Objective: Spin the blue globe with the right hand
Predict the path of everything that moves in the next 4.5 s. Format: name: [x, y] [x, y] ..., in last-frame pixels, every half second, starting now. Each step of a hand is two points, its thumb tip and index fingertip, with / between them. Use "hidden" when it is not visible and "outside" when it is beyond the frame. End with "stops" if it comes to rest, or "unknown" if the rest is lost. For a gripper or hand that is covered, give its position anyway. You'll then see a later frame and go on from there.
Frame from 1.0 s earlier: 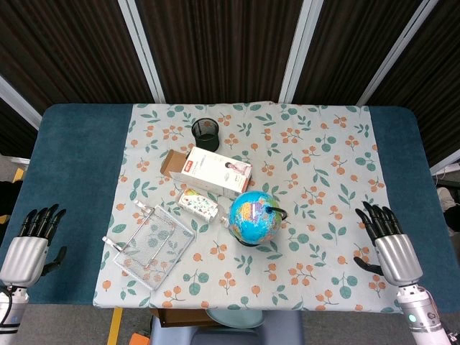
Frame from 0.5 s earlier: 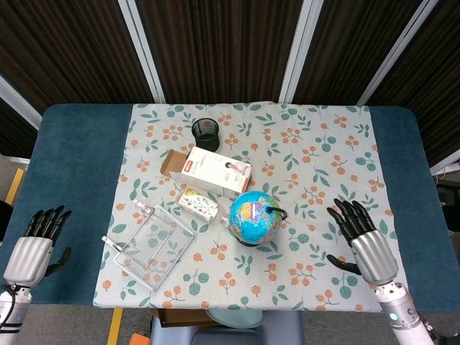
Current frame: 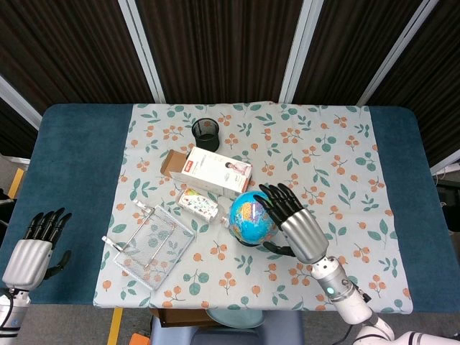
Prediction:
right robot hand: [263, 244]/[254, 196] [256, 238]/[247, 189] [270, 230]/[266, 181] [283, 228]/[278, 180] [283, 242]/[276, 193] [260, 242]/[253, 190] [261, 238]/[255, 187] [272, 231]/[268, 181] [288, 230]/[285, 181] [348, 251]/[353, 201]

